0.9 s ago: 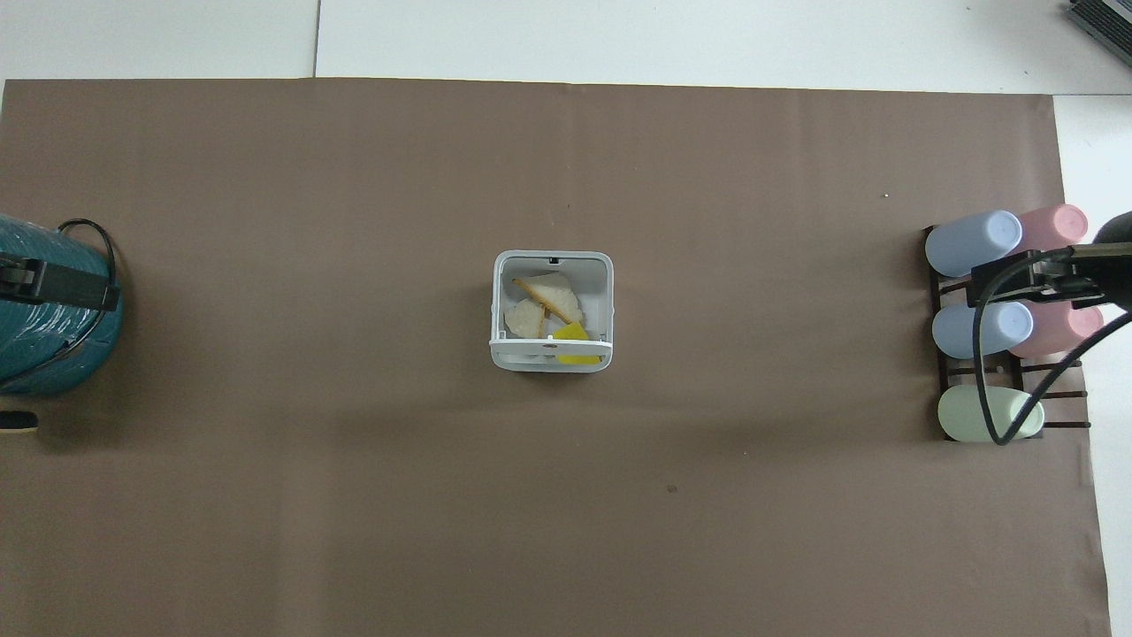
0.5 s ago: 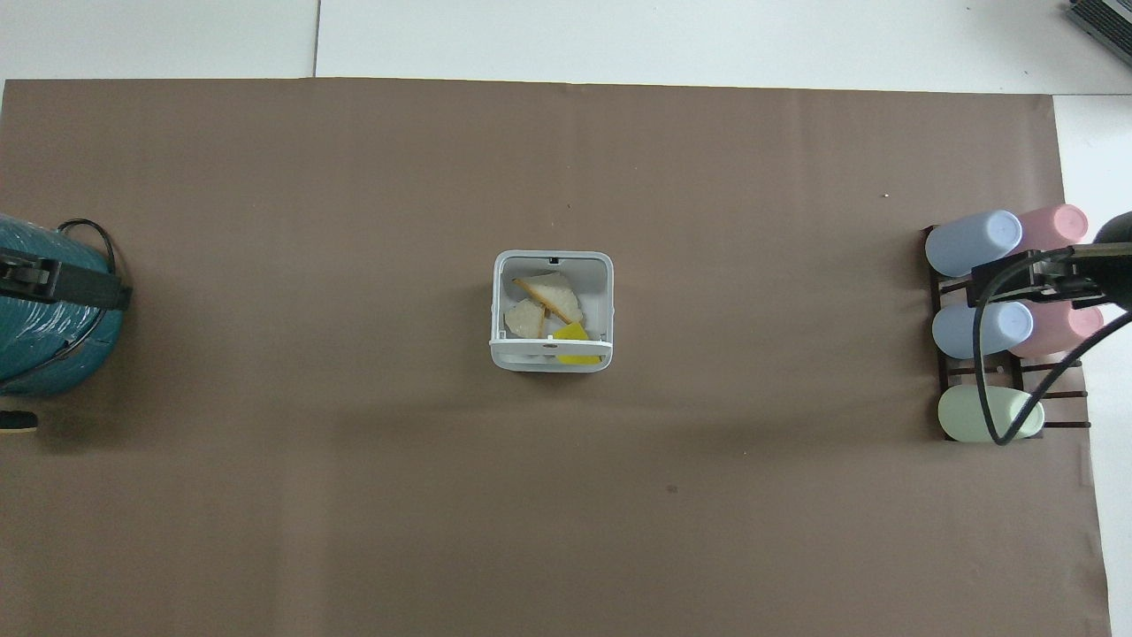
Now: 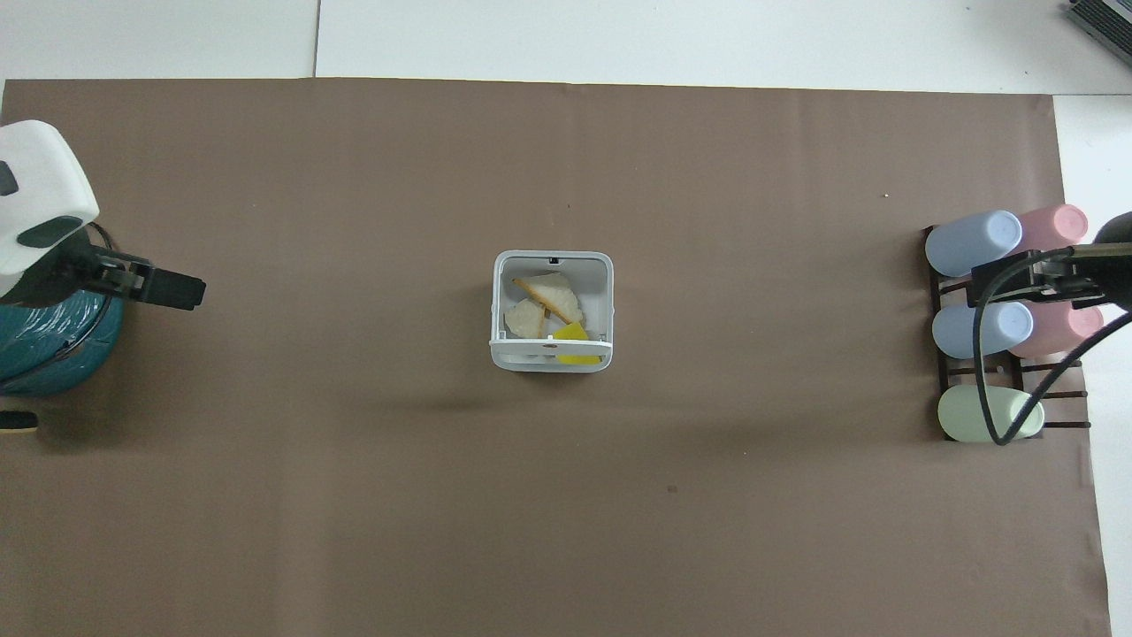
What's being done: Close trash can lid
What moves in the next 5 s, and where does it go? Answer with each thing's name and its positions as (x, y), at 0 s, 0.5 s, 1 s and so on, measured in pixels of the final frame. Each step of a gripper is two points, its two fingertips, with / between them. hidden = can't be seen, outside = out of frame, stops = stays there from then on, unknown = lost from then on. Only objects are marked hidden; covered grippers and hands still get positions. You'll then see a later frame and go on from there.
white trash can lid: (552, 347) (552, 347) (552, 347) (552, 347) (552, 331) (552, 316) stops
robot's left gripper: (195, 290)/(108, 267) (314, 333)/(298, 327) (434, 369)/(434, 369) (532, 360)/(532, 360) (562, 328)/(561, 328) (535, 277)/(535, 276) (547, 275)/(547, 275) (551, 272)/(550, 272) (560, 271)/(559, 271) (534, 304)/(531, 304) (413, 303)/(375, 301)

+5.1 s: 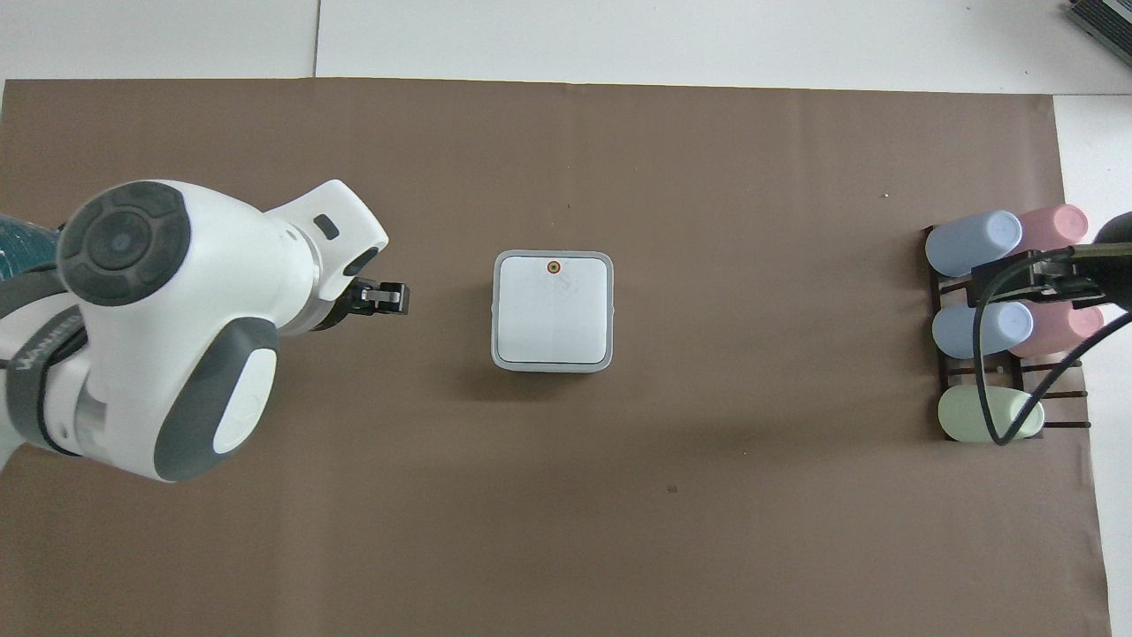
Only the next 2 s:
robot's left gripper: (394, 300)/(346, 297) (254, 306)/(170, 297) (135, 302)/(42, 297) (92, 288)/outside (100, 301)/(1, 295)

